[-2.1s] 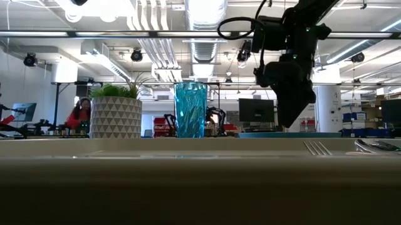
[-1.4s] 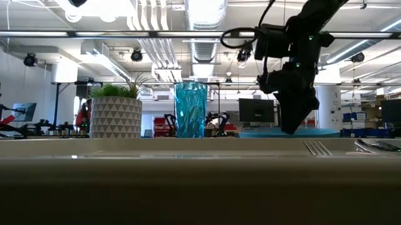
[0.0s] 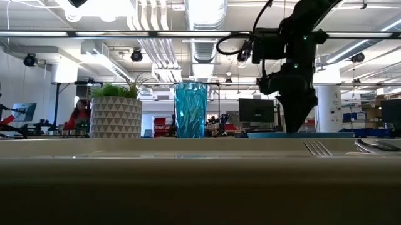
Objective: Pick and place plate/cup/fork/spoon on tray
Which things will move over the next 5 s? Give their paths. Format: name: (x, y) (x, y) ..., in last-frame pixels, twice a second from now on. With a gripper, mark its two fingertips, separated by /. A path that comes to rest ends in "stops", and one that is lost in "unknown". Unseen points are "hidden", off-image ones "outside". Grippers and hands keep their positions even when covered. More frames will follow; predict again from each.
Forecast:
blue plate: (301, 137) (296, 121) (302, 137) (294, 134) (280, 127) (272, 109) (279, 91) (224, 74) (194, 61) (189, 57) (196, 83)
robot's right gripper: (278, 154)/(282, 154) (279, 174)/(282, 172) (267, 159)/(270, 159) (269, 159)/(270, 159) (256, 145)/(256, 145) (245, 105)/(245, 105) (245, 79)/(245, 79) (165, 45)/(165, 45) (77, 19)/(77, 19) outside outside

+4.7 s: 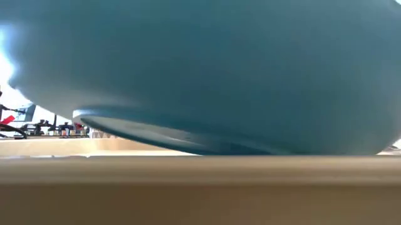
blue plate: (200, 59) (194, 98) (184, 119) (164, 117) (152, 123) (150, 129) stops
robot's left gripper: outside outside outside outside outside outside outside (138, 18)/(136, 14) (156, 55)/(154, 55) (179, 53)/(179, 51) (190, 63)/(189, 61)
robot's right gripper: outside outside/(0, 118) outside outside outside outside outside outside outside outside outside

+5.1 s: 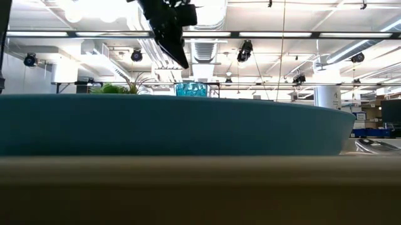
translucent blue cup: (190, 112) (188, 113) (186, 113) (186, 106) (202, 60) (226, 46) (248, 62) (226, 70) (181, 79) (153, 84) (151, 80)
robot's left gripper: (188, 67)/(188, 65) (187, 83)/(187, 82) (186, 94)/(186, 93) (188, 92)/(188, 92) (198, 24)/(198, 24) (211, 27)/(211, 26) (242, 29)/(242, 29) (221, 32)/(221, 32) (176, 44)/(176, 44) (153, 45)/(153, 45) (144, 45)/(144, 45)

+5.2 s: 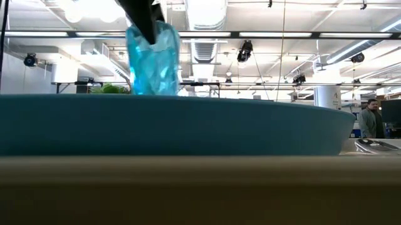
translucent blue cup: (155, 77) (147, 82) (139, 87) (134, 91) (133, 94) (133, 97) (137, 102) (137, 102) (132, 100) stops
robot's left gripper: (153, 41)/(153, 41) (186, 33)/(186, 33) (151, 45)/(151, 45) (132, 53)/(132, 53) (130, 62)/(130, 62) (130, 66)/(130, 66) (135, 72)/(135, 72) (134, 71)/(134, 71) (130, 69)/(128, 66) (135, 54)/(134, 50) (147, 7)/(145, 2)

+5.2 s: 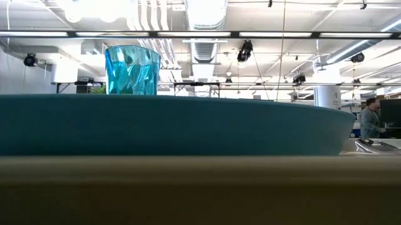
blue plate: (150, 129) (150, 129) (150, 129) (150, 129) (159, 130) (173, 132) (186, 133) stops
beige tray: (200, 178) (200, 178) (200, 178) (200, 178) (200, 176) (200, 172) (200, 168) stops
metal spoon: (380, 148) (380, 148) (380, 148) (380, 148) (374, 147) (365, 146) (356, 145) stops
robot's left gripper: outside outside outside outside outside outside outside (79, 55)/(79, 54) (90, 91)/(90, 91) (64, 110)/(64, 110) (64, 130)/(64, 130)
robot's right gripper: outside (288, 63)/(288, 63) (256, 130)/(256, 130) (276, 165)/(276, 165) (267, 162)/(268, 162) (265, 161)/(265, 161) (245, 128)/(245, 128) (241, 75)/(241, 75) (254, 64)/(254, 64) (258, 68)/(258, 68) (258, 68)/(258, 68)

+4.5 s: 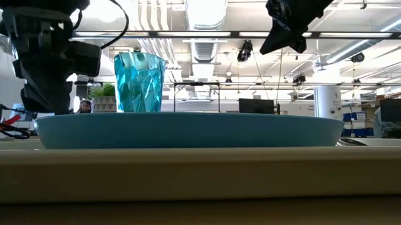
blue plate: (189, 133) (189, 133) (189, 133) (189, 133) (189, 133) (192, 133) (196, 133) (200, 133) (200, 133) (200, 133) (189, 133)
beige tray: (200, 167) (200, 167) (200, 167) (200, 167) (200, 167) (202, 167) (206, 167) (209, 167) (209, 167) (209, 167) (201, 167)
robot's left gripper: (64, 110)/(64, 110) (64, 130)/(64, 130) (69, 132)/(69, 132) (65, 132)/(66, 123) (53, 140)/(55, 130) (73, 135)/(75, 125) (63, 140)/(65, 132) (62, 75)/(62, 75) outside outside outside
robot's right gripper: (258, 68)/(258, 68) (258, 68)/(258, 68) (258, 68)/(258, 68) (258, 68)/(258, 68) (258, 68)/(258, 68) (258, 66)/(258, 66) (266, 72)/(266, 72) (308, 96)/(308, 96) (355, 121)/(355, 121) outside outside

